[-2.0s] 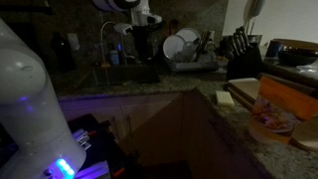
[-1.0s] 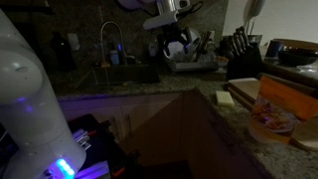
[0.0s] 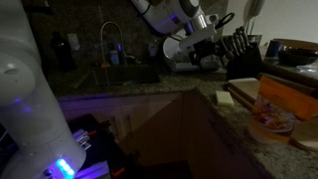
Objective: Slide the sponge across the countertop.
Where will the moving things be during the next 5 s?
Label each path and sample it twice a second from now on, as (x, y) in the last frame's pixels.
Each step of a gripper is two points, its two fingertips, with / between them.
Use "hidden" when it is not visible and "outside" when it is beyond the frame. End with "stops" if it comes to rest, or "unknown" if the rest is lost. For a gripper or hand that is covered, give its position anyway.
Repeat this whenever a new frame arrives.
gripper: (222, 64)/(203, 70) (232, 73)/(214, 78) (225, 87)/(207, 88) (232, 97)/(213, 98) (232, 95)/(213, 95) (234, 95)/(215, 96) (239, 100)/(219, 100) (232, 101)/(219, 100) (227, 99)/(224, 99) (227, 100)/(227, 100) (217, 95)/(217, 94)

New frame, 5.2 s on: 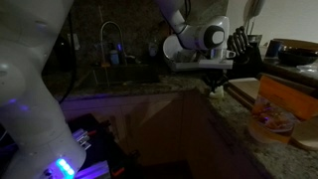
yellow sponge: (217, 92) (210, 88) (222, 95) (236, 104) (226, 99) (215, 93) (207, 87) (209, 89) (220, 98) (231, 107) (225, 102)
gripper: (213, 93)/(213, 93) (205, 88)/(205, 88) (217, 94)/(216, 94) (232, 106)/(231, 105) (229, 106)/(228, 106) (211, 93)/(211, 93) (203, 86)/(203, 86) (206, 89)/(206, 89) (218, 98)/(218, 98) (226, 107)/(226, 107) (221, 104)/(220, 104)

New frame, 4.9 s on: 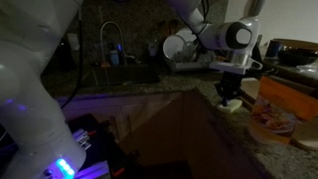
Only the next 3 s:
yellow sponge: (230, 106) (213, 92) (206, 87) (218, 95) (227, 100) stops
gripper: (224, 107)/(223, 107) (209, 94)/(208, 94) (203, 86)/(202, 86) (214, 94)/(214, 94) (222, 100)/(218, 98) (228, 100)/(214, 94) (234, 81)/(217, 78)

